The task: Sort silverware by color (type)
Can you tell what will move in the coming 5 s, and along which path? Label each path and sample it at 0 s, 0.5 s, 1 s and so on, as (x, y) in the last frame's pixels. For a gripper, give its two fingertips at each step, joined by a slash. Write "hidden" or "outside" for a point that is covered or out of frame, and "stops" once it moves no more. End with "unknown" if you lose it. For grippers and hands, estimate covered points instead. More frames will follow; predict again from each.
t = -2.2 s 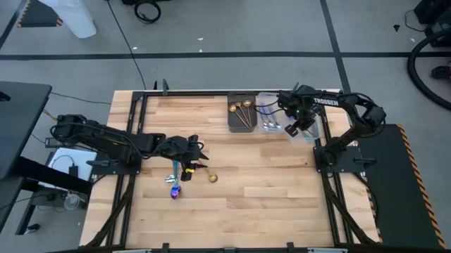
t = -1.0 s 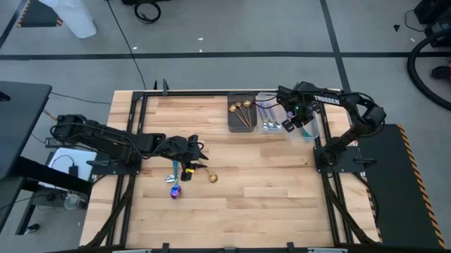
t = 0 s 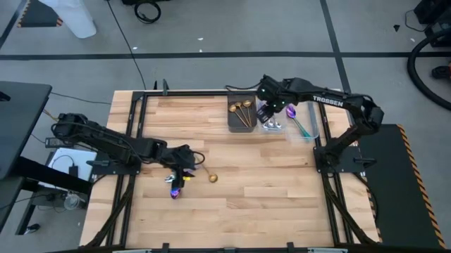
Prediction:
robot's left gripper: (195, 170)/(194, 176) (181, 172)/(181, 178) (174, 184)/(171, 190) (174, 189)/(169, 194) (174, 194)/(169, 199) (176, 195)/(172, 200) (176, 193)/(173, 200) (174, 193)/(171, 199) (175, 191)/(172, 197) (173, 196)/(173, 197) (176, 195)/(176, 196)
robot's right gripper: (265, 113)/(268, 110) (242, 118)/(245, 113) (235, 127)/(237, 122) (233, 132)/(235, 127) (233, 135)/(236, 130) (234, 136)/(237, 131) (233, 135)/(236, 130) (234, 134)/(236, 129) (234, 135)/(236, 130) (235, 136)/(237, 131) (233, 132)/(235, 127)

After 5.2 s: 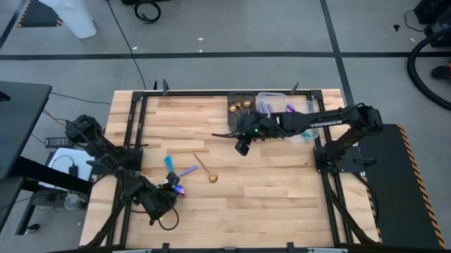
iridescent spoon: (175, 177) (178, 173) (185, 166) (194, 159) (200, 152) (201, 150) (203, 155) (203, 155) (204, 153) (204, 150) (204, 142)
iridescent spoon: (175, 177) (178, 173) (185, 166) (194, 159) (200, 152) (201, 150) (203, 155) (203, 155) (204, 153) (204, 150) (204, 143)
robot's left gripper: (177, 193)/(177, 194) (181, 189)/(180, 190) (188, 183)/(188, 184) (199, 174)/(199, 175) (202, 169)/(202, 170) (197, 158)/(197, 159) (197, 161)/(197, 162) (199, 160)/(199, 161) (201, 156)/(200, 157) (200, 149)/(198, 159) (197, 151)/(196, 160)
robot's right gripper: (233, 136)/(236, 131) (231, 147)/(233, 143) (218, 163)/(219, 158) (211, 167)/(211, 161) (207, 161)/(207, 151) (203, 154)/(203, 144) (207, 152)/(207, 143) (202, 157)/(202, 151) (203, 156)/(203, 155) (205, 156)/(205, 156) (202, 147)/(202, 147)

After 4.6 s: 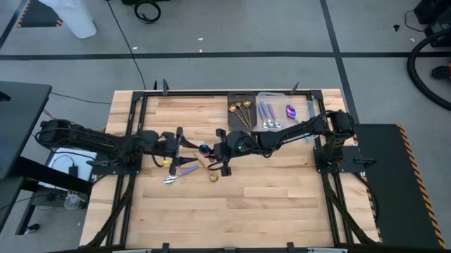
iridescent spoon: (204, 150) (204, 141) (203, 138) (203, 139) (203, 140) (205, 143) (207, 143) (209, 141) (210, 149) (211, 155) (213, 154)
iridescent spoon: (204, 150) (204, 141) (203, 139) (203, 140) (202, 141) (204, 144) (206, 145) (207, 143) (204, 136) stops
robot's left gripper: (200, 148)/(198, 159) (196, 152)/(196, 161) (197, 150)/(197, 159) (198, 147)/(199, 156) (200, 150)/(200, 152) (198, 154)/(198, 154) (197, 152)/(197, 153) (196, 149)/(196, 149) (194, 143)/(194, 144) (193, 142)/(193, 142) (191, 146)/(191, 147)
robot's right gripper: (205, 155)/(205, 155) (201, 145)/(201, 145) (198, 142)/(198, 142) (197, 143)/(197, 142) (197, 144)/(197, 143) (200, 150)/(200, 150) (201, 152)/(201, 151) (202, 152)/(202, 151) (205, 160)/(205, 159) (206, 161)/(206, 160) (208, 159)/(208, 158)

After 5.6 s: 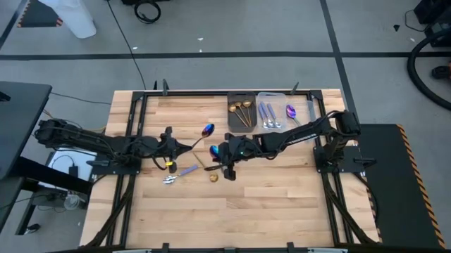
iridescent spoon: (215, 153) (217, 155) (223, 148) (238, 130) (250, 122) (258, 119) (276, 114) (288, 115) (297, 119) stops
robot's right gripper: (213, 161)/(213, 161) (215, 165)/(215, 165) (219, 156)/(219, 156) (232, 135)/(232, 134) (240, 126)/(240, 125) (253, 116)/(254, 115) (271, 108)/(271, 107) (285, 106)/(286, 106) (293, 114)/(293, 114) (297, 120)/(297, 120) (297, 120)/(297, 120)

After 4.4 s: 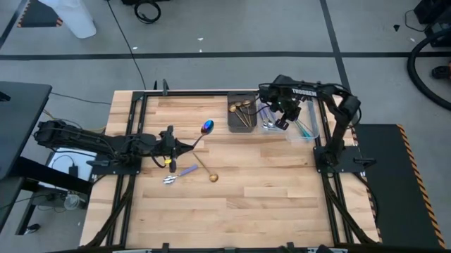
iridescent spoon: (204, 131) (204, 132) (204, 132) (204, 132) (204, 132) (204, 131) (200, 128) (190, 123) (180, 119) (184, 124) (186, 126)
robot's left gripper: (193, 147)/(193, 148) (193, 148)/(193, 149) (193, 148)/(193, 149) (193, 148)/(193, 149) (193, 149)/(193, 149) (193, 145)/(194, 146) (194, 141)/(194, 142) (192, 137)/(192, 138) (189, 135)/(189, 135) (191, 140)/(191, 141) (195, 143)/(195, 144)
robot's right gripper: (296, 120)/(297, 120) (296, 120)/(297, 120) (295, 119)/(295, 118) (292, 120)/(295, 116) (290, 121)/(294, 117) (266, 114)/(269, 110) (231, 123)/(233, 117) (217, 129)/(218, 122) (201, 136)/(201, 129) (191, 138)/(191, 131) (188, 145)/(188, 138)

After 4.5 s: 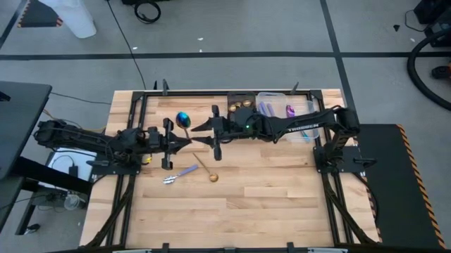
iridescent spoon: (184, 124) (186, 126) (189, 128) (189, 129) (189, 129) (189, 130) (194, 132) (199, 135) (218, 129) (243, 122) (264, 116)
robot's left gripper: (191, 140)/(191, 141) (195, 143)/(195, 144) (195, 143)/(195, 144) (195, 144)/(194, 145) (197, 145)/(197, 153) (196, 151)/(196, 159) (193, 155)/(193, 161) (192, 155)/(192, 162) (195, 153)/(194, 160) stops
robot's right gripper: (191, 138)/(191, 131) (188, 145)/(188, 138) (189, 142)/(189, 141) (189, 140)/(189, 140) (191, 142)/(191, 142) (191, 143)/(191, 143) (194, 146)/(194, 146) (210, 148)/(210, 148) (230, 145)/(230, 145) (248, 133)/(248, 133) (261, 125)/(261, 125)

